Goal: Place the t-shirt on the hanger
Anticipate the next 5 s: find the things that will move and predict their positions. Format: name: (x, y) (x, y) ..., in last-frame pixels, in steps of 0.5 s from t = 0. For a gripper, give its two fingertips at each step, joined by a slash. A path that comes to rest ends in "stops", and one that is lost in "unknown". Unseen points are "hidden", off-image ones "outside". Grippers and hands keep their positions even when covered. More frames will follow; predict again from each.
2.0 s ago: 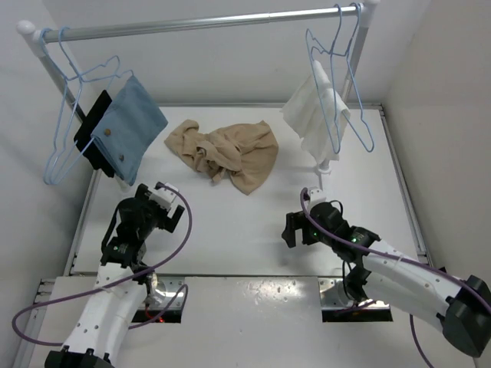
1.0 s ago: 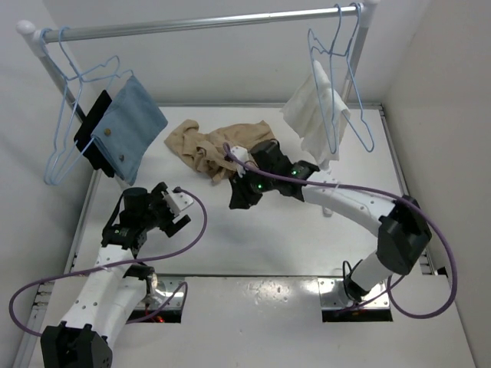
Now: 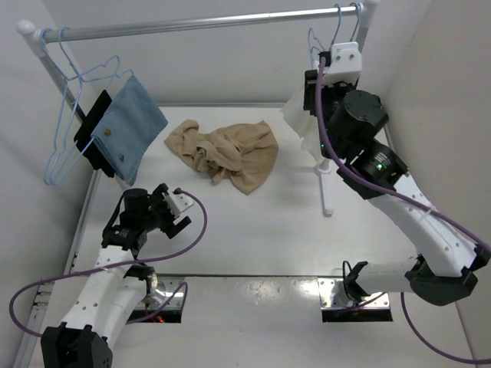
light blue wire hanger: (326, 81) (326, 80) (323, 76) (329, 71) (328, 77) (329, 80) (331, 80) (335, 79) stops
robot's right gripper: (315, 76)/(333, 74) (327, 80)/(354, 80) (333, 86)/(347, 86) (335, 89)/(335, 89) (334, 89)/(336, 89) (337, 90)/(337, 90) (329, 95)/(343, 94) (329, 86)/(358, 83) (326, 71)/(359, 70) (339, 60)/(371, 61) (334, 62)/(365, 62)

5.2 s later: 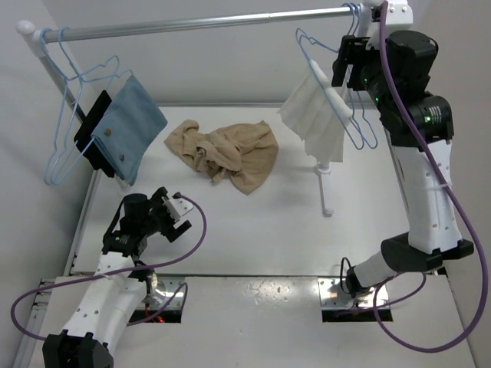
light blue wire hanger: (335, 80) (332, 79) (325, 80) (323, 74) (312, 69) (285, 102) (273, 128) (272, 133) (272, 134) (272, 136) (273, 138)
robot's left gripper: (169, 201)/(185, 223) (169, 201)/(185, 223) (169, 201)/(184, 222) (169, 201)/(184, 223) (169, 201)/(184, 223) (174, 203)/(185, 217) (186, 167)/(198, 184) (204, 159)/(214, 173) (217, 165)/(217, 165) (245, 197)/(240, 217) (197, 187)/(200, 198)
robot's right gripper: (338, 62)/(367, 61) (320, 71)/(342, 67) (322, 78)/(334, 76) (326, 78)/(326, 78) (318, 69)/(318, 69) (286, 107)/(286, 107) (279, 137)/(279, 137) (277, 135)/(277, 135) (274, 134)/(274, 134) (276, 134)/(276, 134) (277, 137)/(277, 137)

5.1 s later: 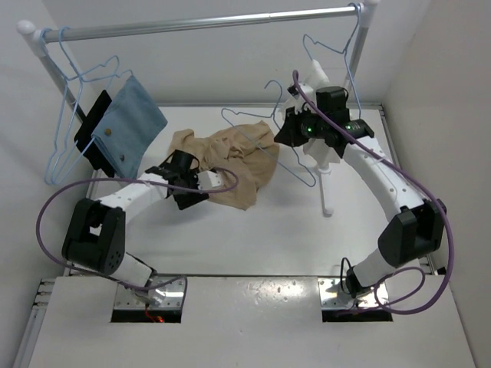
light blue wire hanger: (273, 139) (272, 140) (271, 144) (266, 160) (258, 176) (249, 177) (243, 178) (244, 177) (245, 178) (239, 186) (241, 187)
robot's left gripper: (185, 189)/(190, 203) (184, 186)/(190, 197) (189, 195)/(189, 195) (196, 164)/(196, 164) (200, 164)/(200, 164) (200, 164)/(200, 164) (205, 162)/(205, 162) (209, 155)/(209, 155) (225, 157)/(226, 160) (210, 155)/(216, 168) (207, 171)/(207, 193)
robot's right gripper: (276, 138)/(276, 138) (274, 140)/(274, 140) (275, 141)/(275, 141) (267, 161)/(267, 161) (267, 183)/(267, 183) (254, 177)/(254, 177) (247, 183)/(247, 183) (245, 177)/(245, 177) (242, 179)/(242, 179) (241, 194)/(241, 194) (239, 193)/(239, 193)

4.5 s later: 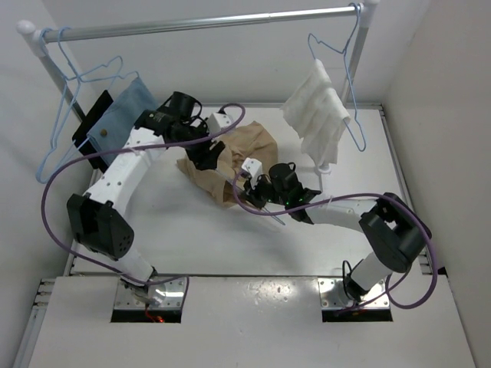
robot's left gripper: (209, 153)/(216, 167) (208, 170)/(208, 192) (222, 165)/(220, 181) (220, 177)/(216, 194) (214, 156)/(212, 178) (220, 173)/(217, 183) (214, 145)/(208, 171) (223, 159)/(213, 184) (224, 169)/(218, 184) (222, 179)/(222, 179) (224, 181)/(222, 184)

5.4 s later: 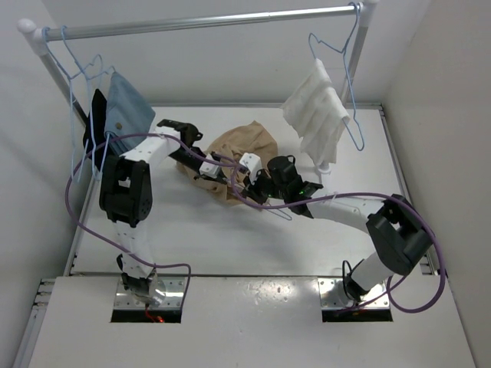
light blue wire hanger: (245, 189) (237, 190) (227, 197) (224, 203) (224, 204) (224, 204) (224, 204) (224, 204) (224, 202) (225, 192) (228, 176)
robot's left gripper: (227, 184)/(227, 184) (225, 185)/(225, 185) (211, 194)/(211, 194) (211, 196)/(211, 197) (211, 197)/(211, 198) (211, 197)/(211, 198) (211, 197)/(211, 198) (211, 197)/(211, 198) (211, 197)/(211, 198) (207, 187)/(207, 188) (210, 172)/(210, 173)
robot's right gripper: (242, 191)/(242, 191) (230, 178)/(240, 164) (232, 185)/(242, 177) (250, 204)/(259, 199) (259, 212)/(267, 205) (256, 211)/(261, 207) (252, 215)/(260, 206) (253, 210)/(258, 205) (256, 207)/(256, 207) (271, 191)/(271, 191) (279, 189)/(279, 189)

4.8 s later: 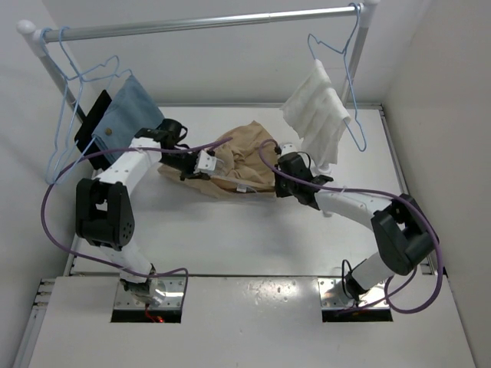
tan t-shirt: (229, 165) (228, 164) (227, 163) (227, 163) (227, 163) (228, 163) (229, 163) (232, 164) (239, 169) stops
light blue wire hanger: (227, 180) (229, 172) (229, 168) (230, 168) (230, 167) (230, 168) (232, 171) (234, 169) (238, 170) stops
robot's left gripper: (209, 177)/(209, 178) (210, 170)/(210, 171) (209, 164)/(209, 165) (209, 163)/(209, 164) (212, 162)/(212, 163) (208, 164)/(208, 165) (210, 169)/(210, 170) (222, 168)/(222, 169) (228, 169)/(228, 170) stops
robot's right gripper: (278, 187)/(278, 187) (281, 187)/(281, 187) (282, 186)/(282, 186) (283, 186)/(283, 186) (283, 187)/(283, 187) (283, 187)/(283, 187) (279, 186)/(279, 186) (265, 175)/(265, 175) (259, 163)/(259, 163) (253, 172)/(264, 161) (247, 170)/(248, 169)

